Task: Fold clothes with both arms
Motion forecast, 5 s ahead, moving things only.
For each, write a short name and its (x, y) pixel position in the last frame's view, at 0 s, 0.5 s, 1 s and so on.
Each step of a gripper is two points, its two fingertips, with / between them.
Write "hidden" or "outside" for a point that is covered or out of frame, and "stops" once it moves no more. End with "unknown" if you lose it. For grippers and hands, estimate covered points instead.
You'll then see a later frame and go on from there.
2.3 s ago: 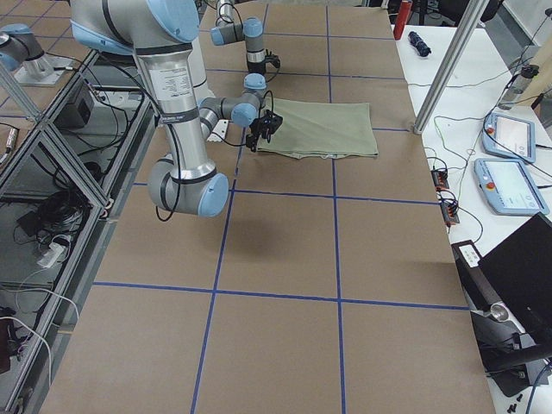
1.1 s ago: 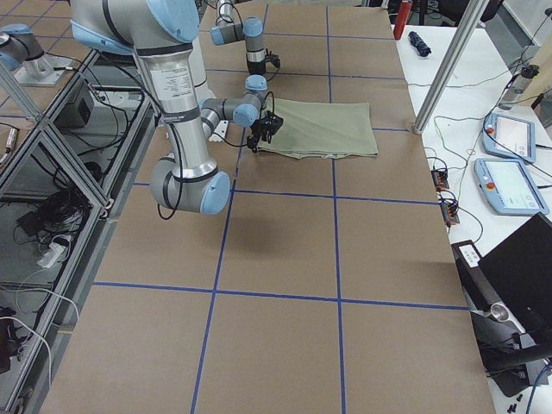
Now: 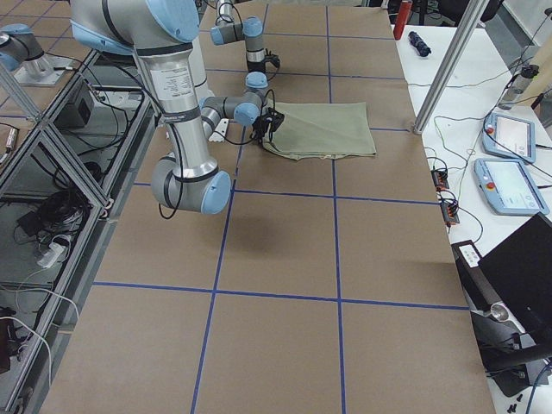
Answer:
olive green garment: (317, 129) (310, 126) (302, 124) (294, 122) (298, 122) (302, 122) (305, 122) stops
robot's left gripper: (261, 100)/(261, 100) (255, 95)/(255, 95) (242, 81)/(242, 81) (239, 75)/(239, 76) (260, 74)/(260, 75) (283, 80)/(283, 80) (302, 87)/(302, 87) (316, 88)/(316, 89) (336, 82)/(339, 85) (335, 73)/(340, 80) (340, 46)/(341, 53)
robot's right gripper: (261, 142)/(261, 143) (261, 136)/(260, 137) (248, 120)/(247, 121) (242, 112)/(241, 113) (268, 116)/(267, 117) (295, 117)/(294, 118) (308, 126)/(307, 127) (314, 128)/(313, 129) (335, 123)/(326, 136) (340, 119)/(330, 134) (349, 138)/(345, 156)

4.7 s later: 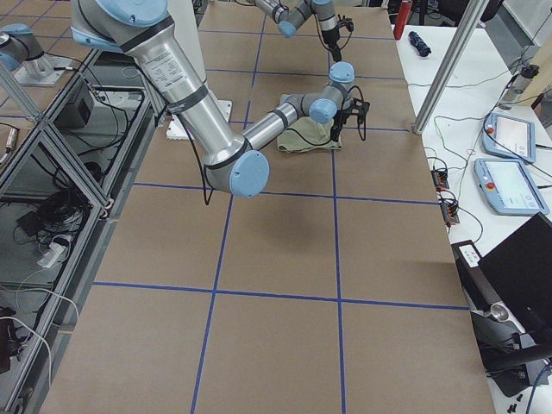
robot's left gripper: (335, 62)/(339, 70) (344, 29)/(344, 38) outside/(340, 7) outside outside outside stops
robot's right gripper: (342, 124)/(335, 140) (356, 158)/(355, 177) (359, 204)/(363, 229) (333, 242)/(339, 271) (316, 250)/(321, 280) (312, 254)/(314, 285) (309, 257)/(311, 288) (301, 259)/(299, 290) (290, 262)/(286, 293) stops

